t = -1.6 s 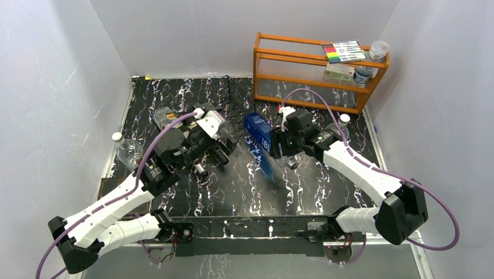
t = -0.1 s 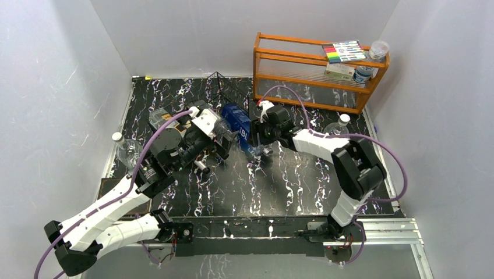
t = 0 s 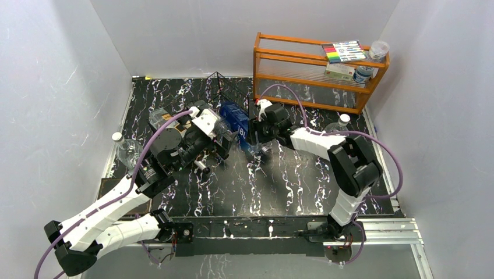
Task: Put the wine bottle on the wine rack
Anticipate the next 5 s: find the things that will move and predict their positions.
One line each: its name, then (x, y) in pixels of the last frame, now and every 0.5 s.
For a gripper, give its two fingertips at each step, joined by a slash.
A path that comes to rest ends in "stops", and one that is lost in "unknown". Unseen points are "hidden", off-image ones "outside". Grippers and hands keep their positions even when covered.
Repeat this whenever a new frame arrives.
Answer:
blue square bottle: (240, 127) (236, 121) (233, 114) stops
robot's left gripper: (216, 111)/(239, 131) (215, 109)/(237, 129) (214, 110)/(237, 130) (217, 111)/(239, 131) (216, 112)/(238, 131) (216, 114)/(239, 133) (227, 124)/(248, 141) (238, 131)/(256, 147) (240, 126)/(258, 143) stops
robot's right gripper: (247, 139)/(258, 135) (242, 128)/(252, 124) (238, 122)/(249, 118) (238, 121)/(248, 117) (235, 105)/(251, 99) (270, 88)/(291, 86) (330, 98)/(354, 106) (328, 122)/(347, 128) (335, 126)/(344, 129) (335, 122)/(349, 125) (326, 121)/(336, 124)

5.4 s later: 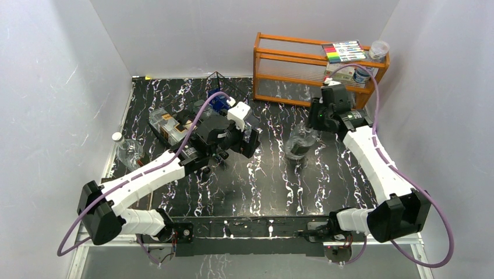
clear round bottle with white label: (302, 141) (280, 152) (272, 161) (269, 166) (267, 163) (278, 155) (283, 152) (284, 152) (289, 150) stops
robot's left gripper: (240, 129)/(260, 142) (244, 148)/(263, 156) (249, 162)/(266, 167) (243, 149)/(262, 154) (242, 148)/(262, 150) (242, 149)/(261, 149) (239, 148)/(258, 148) (238, 148)/(257, 148) (235, 145)/(254, 145) (233, 145)/(252, 146) (230, 144)/(250, 144)
robot's right gripper: (307, 123)/(316, 125) (290, 141)/(298, 143) (284, 157)/(291, 159) (282, 179)/(289, 180) (280, 189)/(288, 189) (285, 189)/(294, 189) (286, 186)/(298, 187) (286, 180)/(299, 181) (289, 176)/(300, 177) (290, 172)/(298, 173) (291, 172)/(299, 172)

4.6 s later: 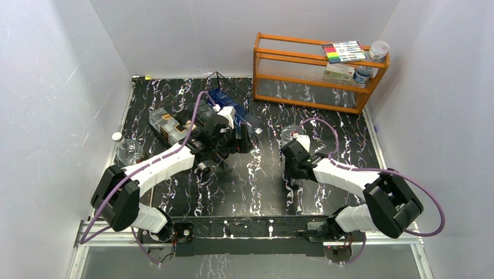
clear round bottle with white label: (291, 147) (292, 147) (294, 145) (294, 136) (272, 120) (213, 112) (195, 107) (190, 111) stops
robot's left gripper: (233, 146)/(252, 146) (231, 144)/(251, 144) (229, 142)/(249, 142) (223, 124)/(244, 125) (188, 93)/(215, 95) (172, 91)/(200, 94) (166, 92)/(195, 96) (164, 94)/(193, 96) (162, 94)/(192, 97) (160, 95)/(191, 98) (166, 102)/(195, 104)
robot's right gripper: (289, 173)/(298, 173) (291, 172)/(299, 172) (293, 173)/(301, 173) (295, 165)/(303, 164) (279, 145)/(287, 144) (245, 144)/(253, 141) (208, 133)/(214, 130) (202, 134)/(208, 131) (198, 136)/(206, 132) (191, 125)/(207, 120) (226, 95)/(243, 93)

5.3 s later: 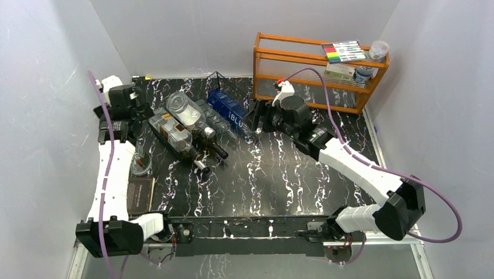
clear round bottle with red-marked label: (130, 153) (130, 153) (135, 156) (147, 163) (160, 170) (187, 177) (213, 180) (235, 172) (244, 163) (249, 160) (249, 160)
robot's left gripper: (117, 124)/(141, 111) (110, 139)/(130, 124) (119, 145)/(125, 140) (131, 143)/(138, 139) (148, 154)/(157, 152) (187, 164)/(193, 166) (209, 158)/(214, 162) (240, 150)/(245, 155) (246, 139)/(252, 143) (244, 130)/(261, 141) (200, 98)/(225, 103)
robot's right gripper: (244, 119)/(261, 118) (252, 131)/(269, 130) (259, 138)/(276, 137) (259, 139)/(276, 137) (257, 135)/(274, 134) (259, 134)/(277, 133) (271, 134)/(288, 138) (284, 137)/(302, 144) (288, 140)/(306, 147) (285, 135)/(303, 137) (249, 143)/(268, 136)

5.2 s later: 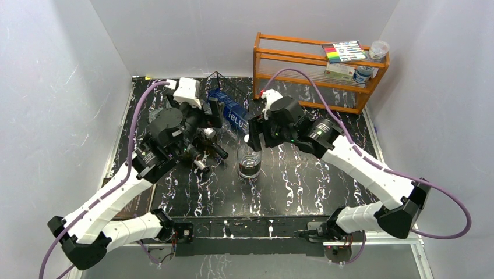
clear round bottle with red-marked label: (249, 160) (249, 159) (255, 156) (265, 155) (266, 160) (268, 162) (266, 159) (265, 161) stops
robot's left gripper: (198, 98)/(224, 103) (197, 125)/(221, 125) (222, 139)/(242, 143) (245, 161)/(258, 164) (243, 162)/(256, 166) (245, 145)/(261, 147) (246, 143)/(260, 141) (252, 138)/(265, 138) (256, 142)/(261, 142) stops
robot's right gripper: (248, 143)/(267, 135) (244, 144)/(256, 139) (256, 137)/(265, 135) (280, 145)/(286, 147) (279, 173)/(286, 174) (279, 189)/(287, 189) (279, 187)/(287, 186) (275, 193)/(283, 191) (277, 194)/(285, 191) (272, 186)/(284, 182) (274, 187)/(282, 184)

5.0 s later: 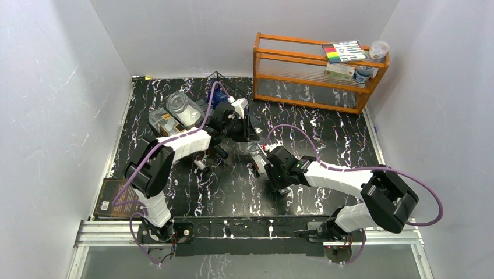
clear round bottle with red-marked label: (262, 161) (264, 159) (271, 152) (268, 136) (255, 117) (232, 99) (220, 93) (210, 97) (208, 100) stops
robot's left gripper: (255, 140)/(258, 140) (254, 142)/(258, 142) (251, 149)/(256, 149) (223, 110)/(234, 110) (193, 101)/(207, 100) (163, 104)/(181, 102) (166, 109)/(185, 107) (165, 110)/(185, 107) (163, 107)/(185, 105) (162, 106)/(186, 104) (169, 108)/(198, 108)
robot's right gripper: (273, 186)/(280, 182) (277, 184)/(284, 181) (281, 177)/(289, 174) (281, 168)/(289, 166) (258, 141)/(266, 138) (236, 125)/(243, 121) (225, 115)/(231, 112) (218, 119)/(225, 117) (218, 121)/(224, 119) (212, 115)/(224, 110) (218, 97)/(236, 90)

